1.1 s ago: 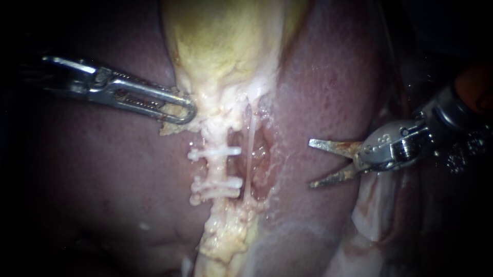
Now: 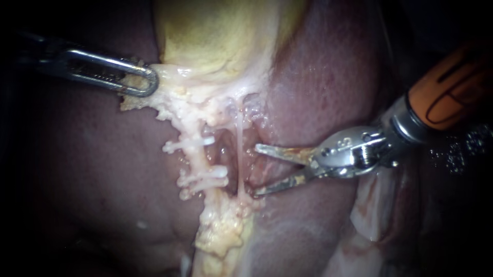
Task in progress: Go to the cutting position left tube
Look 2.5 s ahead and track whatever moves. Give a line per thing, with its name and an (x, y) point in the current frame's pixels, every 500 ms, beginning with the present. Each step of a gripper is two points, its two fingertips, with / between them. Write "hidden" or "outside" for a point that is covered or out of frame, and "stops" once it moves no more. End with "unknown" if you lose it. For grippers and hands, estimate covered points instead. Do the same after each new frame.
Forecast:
pale tube with white clips: (197, 156) (197, 156) (197, 156) (195, 156) (188, 159) (181, 160)
right gripper: (256, 147)/(254, 193) (232, 139)/(233, 180) (216, 146)/(220, 186) (184, 152)/(185, 191) (152, 151)/(150, 189) (137, 154)/(134, 192)

